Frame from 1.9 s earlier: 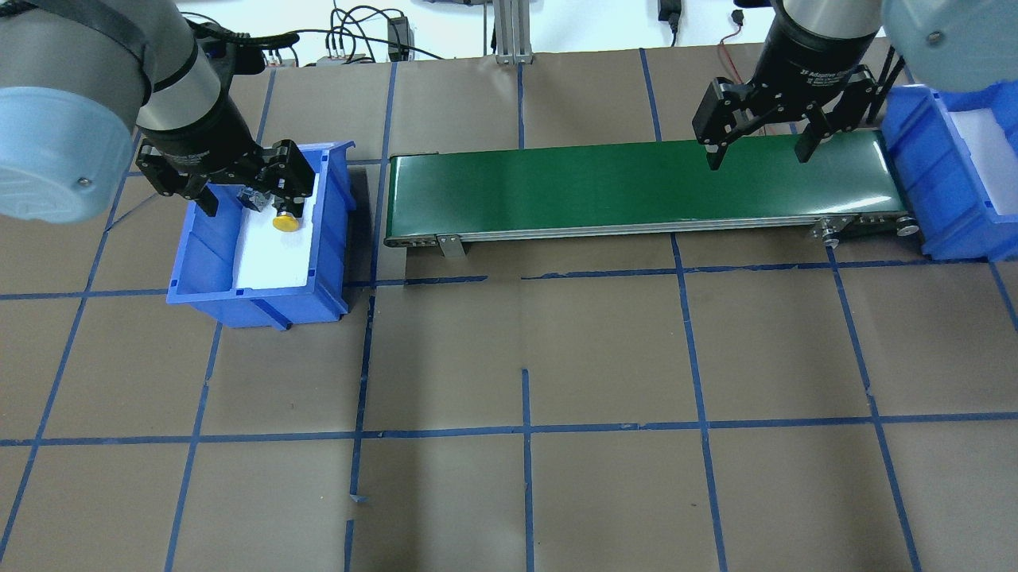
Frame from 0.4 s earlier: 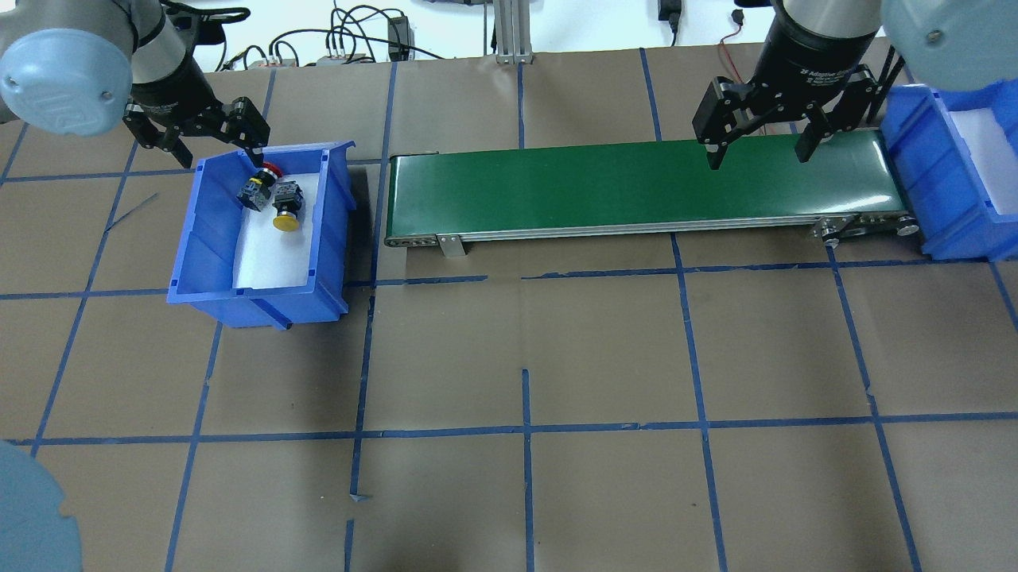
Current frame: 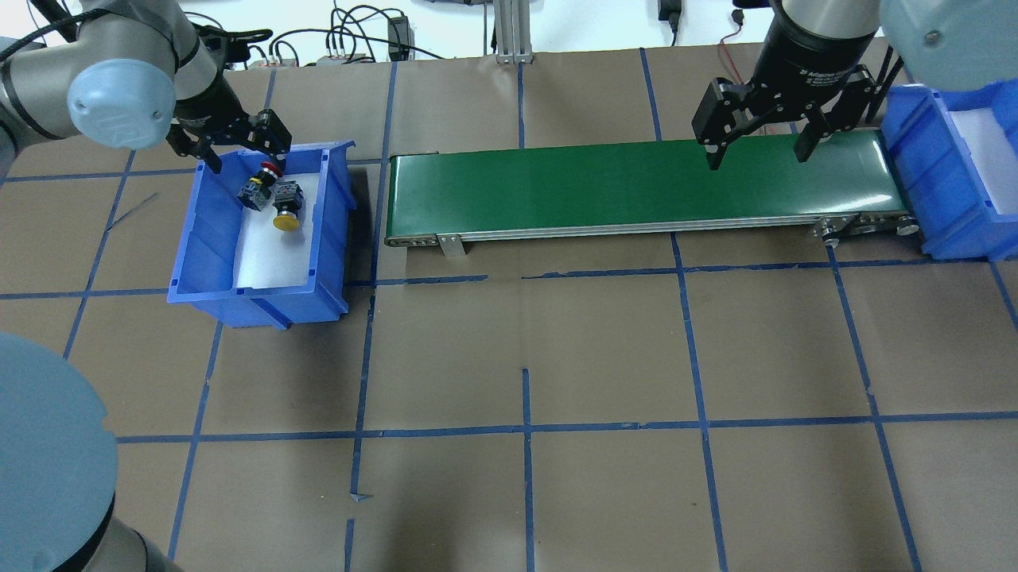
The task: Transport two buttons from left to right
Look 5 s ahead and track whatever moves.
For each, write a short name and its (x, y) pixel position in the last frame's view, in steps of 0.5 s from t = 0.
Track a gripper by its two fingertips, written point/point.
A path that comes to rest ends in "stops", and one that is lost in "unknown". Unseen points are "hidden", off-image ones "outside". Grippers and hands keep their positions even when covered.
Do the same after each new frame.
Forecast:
yellow push button: (286, 208) (286, 208) (286, 208) (286, 208) (286, 207) (275, 193) (286, 172) (305, 149) (396, 158) (450, 174) (461, 178)
robot's left gripper: (219, 166)/(278, 165) (244, 182)/(299, 179) (253, 195)/(305, 192) (257, 201)/(307, 198) (273, 207)/(298, 206) (264, 192)/(287, 191) (237, 165)/(264, 162) (277, 144)/(305, 139) (380, 159)/(406, 153) (434, 177)/(458, 170) (440, 181)/(466, 172)

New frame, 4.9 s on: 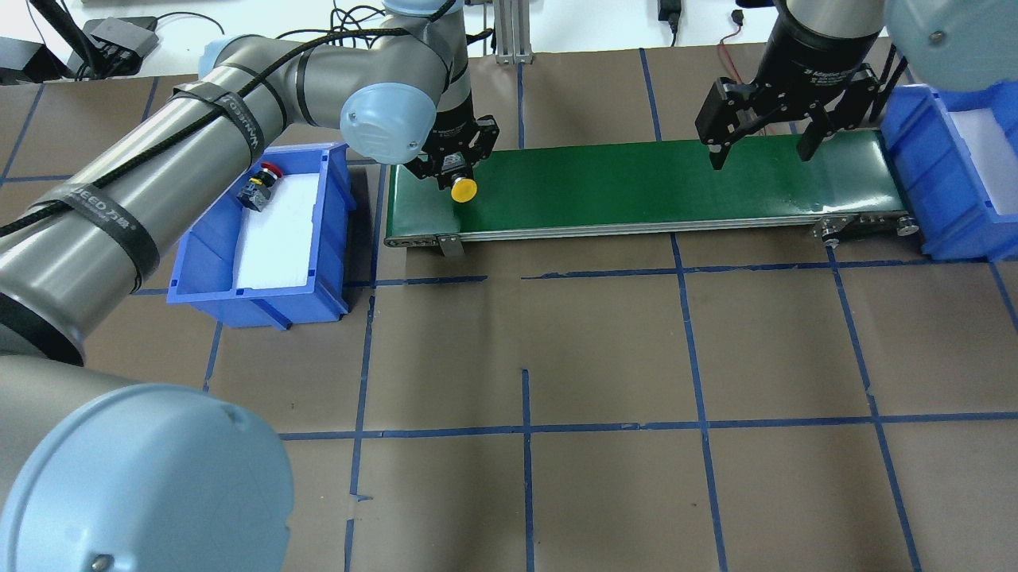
yellow push button: (460, 176) (466, 187) (473, 197) (482, 196) (491, 195) (500, 195) (509, 195) (517, 195) (525, 194) (534, 194) (543, 194)
robot's left gripper: (439, 181)/(465, 173) (406, 158)/(459, 141) (276, 124)/(334, 119) (217, 139)/(272, 145) (229, 151)/(276, 166) (241, 156)/(280, 178) (244, 157)/(282, 180) (240, 162)/(275, 184) (242, 164)/(277, 185) (247, 167)/(278, 186) (252, 167)/(282, 186)
robot's right gripper: (717, 164)/(797, 157) (717, 164)/(798, 157) (717, 164)/(797, 157) (716, 165)/(796, 158) (716, 166)/(796, 159) (716, 166)/(796, 159) (716, 166)/(796, 158) (711, 162)/(791, 154) (694, 151)/(770, 142) (660, 147)/(731, 137) (603, 158)/(666, 144)

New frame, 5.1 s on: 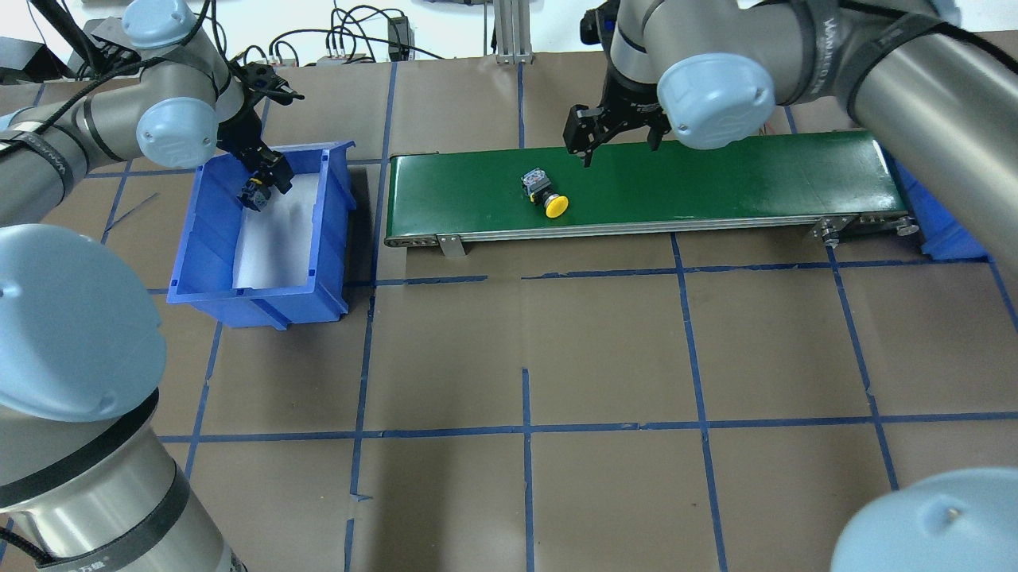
yellow push button: (544, 194) (554, 192) (563, 192) (571, 192) (582, 190) (612, 171) (734, 116) (891, 112) (1012, 130) (1014, 147) (1013, 162)
red push button: (259, 186) (262, 187) (251, 173) (239, 156) (292, 152) (368, 162) (427, 182) (441, 185) (437, 186) (445, 185) (454, 184)
robot's left gripper: (252, 167)/(282, 186) (253, 168)/(281, 185) (260, 169)/(273, 177) (237, 139)/(254, 146) (271, 128)/(291, 132) (359, 148)/(380, 150) (417, 169)/(437, 168) (429, 167)/(453, 164) (370, 137)/(428, 130) (300, 144)/(366, 148) (269, 174)/(341, 180)
robot's right gripper: (590, 161)/(652, 147) (553, 174)/(609, 158) (547, 175)/(600, 159) (545, 179)/(597, 163) (558, 180)/(586, 171) (587, 159)/(609, 152) (706, 100)/(730, 95) (869, 97)/(895, 90) (1016, 120)/outside outside (998, 153)/outside

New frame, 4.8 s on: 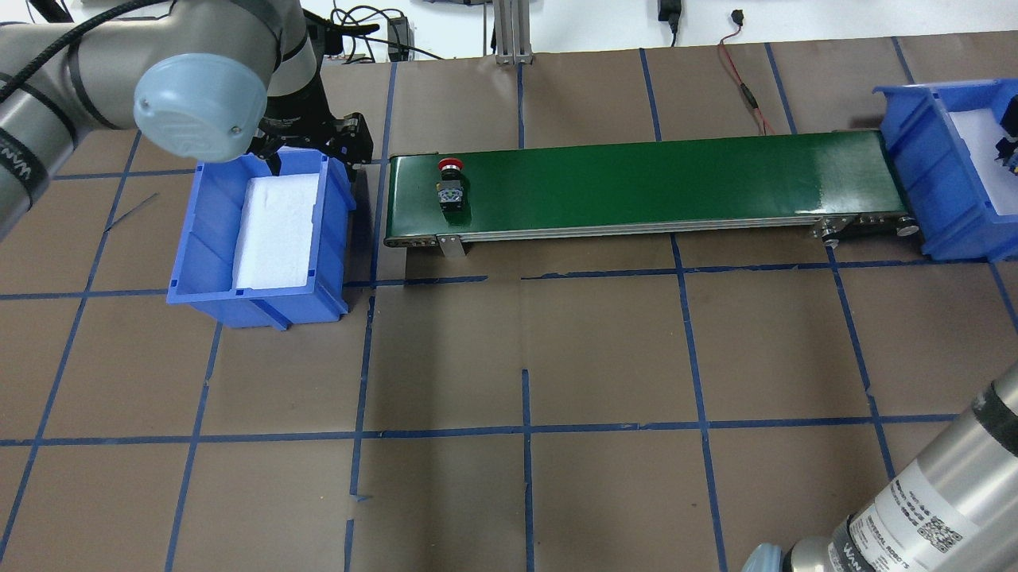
yellow push button: (1015, 157) (1009, 169) (1003, 180) (999, 180) (998, 181) (995, 184) (993, 188) (993, 188) (993, 188) (993, 188) hidden
red push button: (450, 184) (459, 184) (468, 184) (475, 183) (484, 183) (493, 183) (501, 183) (509, 182) (519, 181) (528, 181) (537, 180)
robot's left gripper: (279, 166)/(348, 172) (257, 172)/(332, 177) (215, 160)/(300, 164) (236, 168)/(318, 167) (252, 168)/(329, 163) (247, 166)/(325, 161) (246, 168)/(324, 163) (247, 169)/(324, 164) (247, 172)/(325, 166) stops
robot's right gripper: (1008, 150)/outside (987, 158)/(1010, 154) (976, 164)/(999, 161) (970, 165)/(993, 162) (970, 165)/(993, 162) (968, 166)/(992, 162) (968, 161)/(998, 157) (995, 114)/outside (919, 69)/(965, 53) (776, 78)/(824, 65) (645, 111)/(700, 107)

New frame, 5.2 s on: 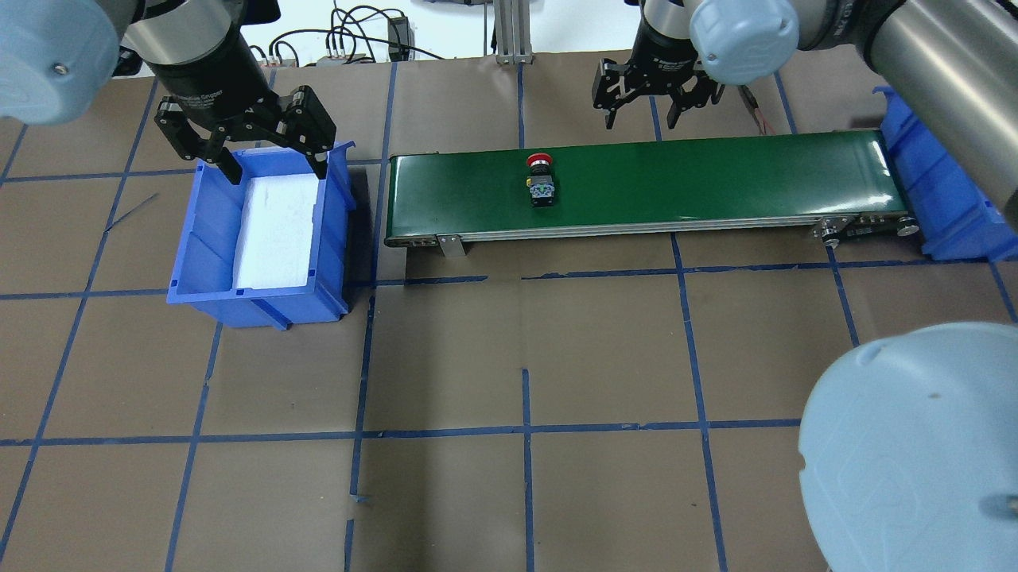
red push button: (541, 180) (548, 180) (558, 180) (565, 179) (581, 175) (631, 156) (681, 137) (841, 136) (1000, 134) (1016, 120) (1003, 129)
robot's right gripper: (612, 125)/(669, 125) (563, 162)/(619, 165) (555, 179)/(610, 182) (551, 168)/(608, 171) (552, 173)/(604, 176) (579, 172)/(598, 172) (666, 137)/(686, 135) (822, 124)/(842, 119) (974, 130)/(995, 124) outside (985, 125)/(1004, 120)

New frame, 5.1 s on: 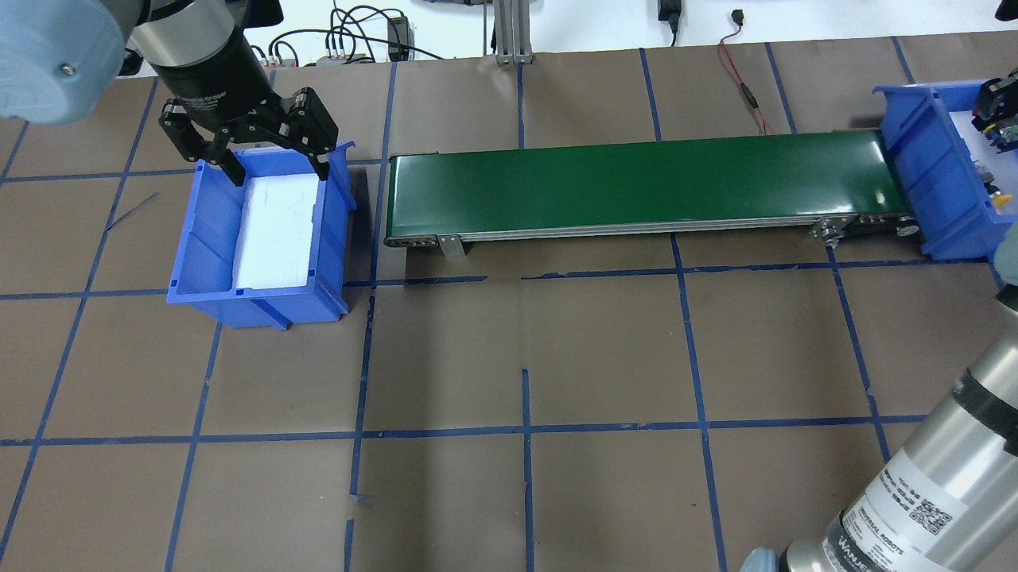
red push button: (1000, 130) (988, 130) (982, 130) (975, 132) stops
robot's right gripper: (982, 125)/(1001, 120) (971, 126)/(989, 121) (965, 127)/(983, 122) (962, 125)/(985, 119) (962, 118)/(989, 110) (969, 81)/(1016, 65) (905, 36)/(961, 16) (755, 55)/(826, 47) (736, 104)/(812, 101) (741, 151)/(825, 145) (728, 158)/(813, 150)

